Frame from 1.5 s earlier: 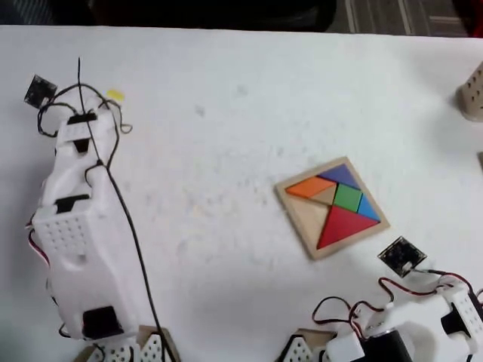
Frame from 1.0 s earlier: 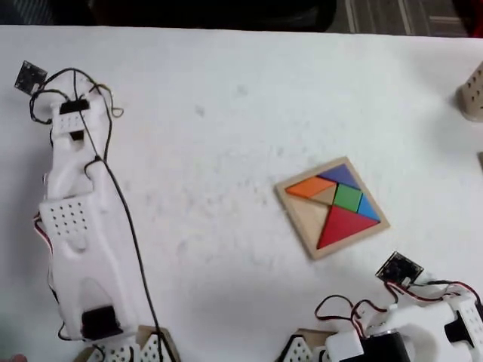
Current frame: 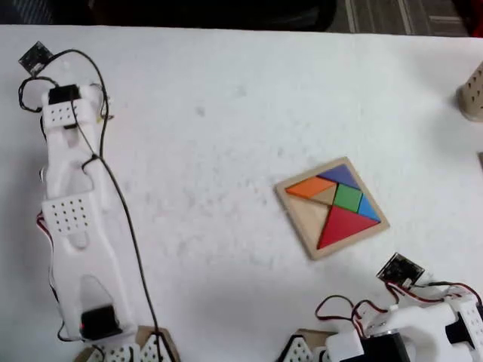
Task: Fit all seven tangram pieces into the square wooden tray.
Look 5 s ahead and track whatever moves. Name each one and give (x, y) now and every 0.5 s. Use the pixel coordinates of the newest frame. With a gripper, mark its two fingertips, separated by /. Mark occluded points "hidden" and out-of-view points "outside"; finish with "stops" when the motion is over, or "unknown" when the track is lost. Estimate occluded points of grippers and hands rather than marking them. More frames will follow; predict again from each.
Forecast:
yellow triangle tangram piece: (88, 118) hidden hidden (263, 160) (290, 169) (323, 181) (350, 192) (347, 201) (346, 205) stops
left gripper: (82, 119)/(97, 118) (126, 117)/(141, 119) (171, 115)/(185, 119) (245, 151)/(257, 162) (286, 174)/(299, 187) (318, 191)/(331, 205) (339, 203)/(353, 216) (317, 189)/(335, 200) (244, 165)/(269, 167) (165, 160)/(189, 158) (141, 168)/(157, 167)
right gripper: (406, 315)/(399, 320) (415, 308)/(408, 312) (425, 301)/(417, 305) (426, 301)/(418, 304) (425, 301)/(418, 304) (425, 301)/(418, 304) (425, 302)/(417, 305) (425, 302)/(417, 305) (427, 284)/(419, 286) (411, 237)/(401, 237) (385, 196)/(376, 198)

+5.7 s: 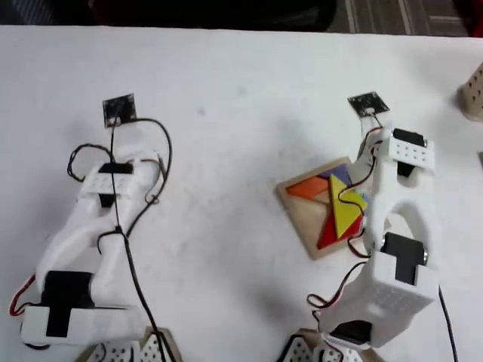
yellow triangle tangram piece: (346, 205) (336, 214) (328, 221) (327, 220) (334, 219) (340, 217) (340, 217) (337, 218) (329, 219) stops
right gripper: (368, 189)/(360, 191) (356, 198)/(348, 201) (341, 206)/(334, 210) (322, 214)/(315, 218) (330, 223)/(323, 227) (356, 212)/(348, 216) (377, 206)/(369, 209) (365, 206)/(358, 209) (346, 201)/(339, 204) (362, 191)/(355, 194) (351, 229)/(343, 233)

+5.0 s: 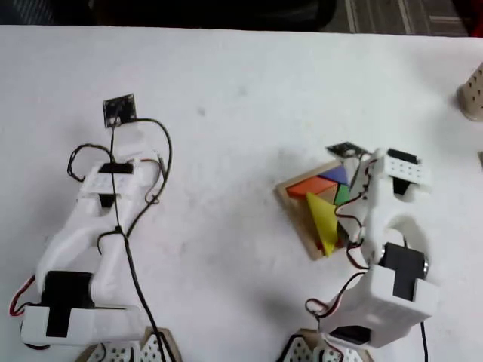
yellow triangle tangram piece: (328, 220) (319, 216) (319, 216) (321, 216) (323, 216) (328, 215) (325, 217) (320, 218) (314, 218) (309, 211) (309, 211)
right gripper: (351, 229)/(343, 233) (337, 228)/(330, 232) (343, 225)/(335, 228) (335, 227)/(327, 231) (327, 230)/(319, 233) (357, 198)/(348, 202) (358, 199)/(350, 202) (350, 207)/(342, 210) (342, 215)/(334, 218) (321, 225)/(312, 228) (322, 225)/(313, 228)

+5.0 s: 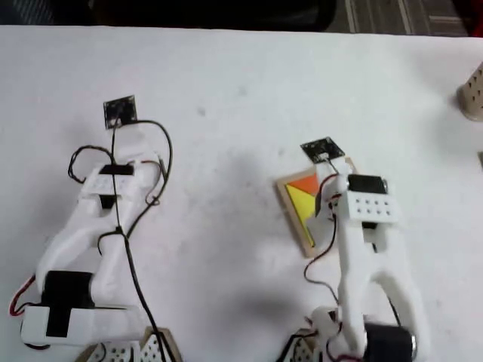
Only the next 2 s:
left gripper: (140, 170)/(154, 170) (129, 195)/(142, 195) (118, 219)/(131, 220) (116, 243)/(129, 244) (114, 247)/(127, 247)
right gripper: (322, 225)/(313, 228) (324, 240)/(314, 243) (326, 256)/(315, 258) (322, 258)/(312, 260) (321, 258)/(311, 261)

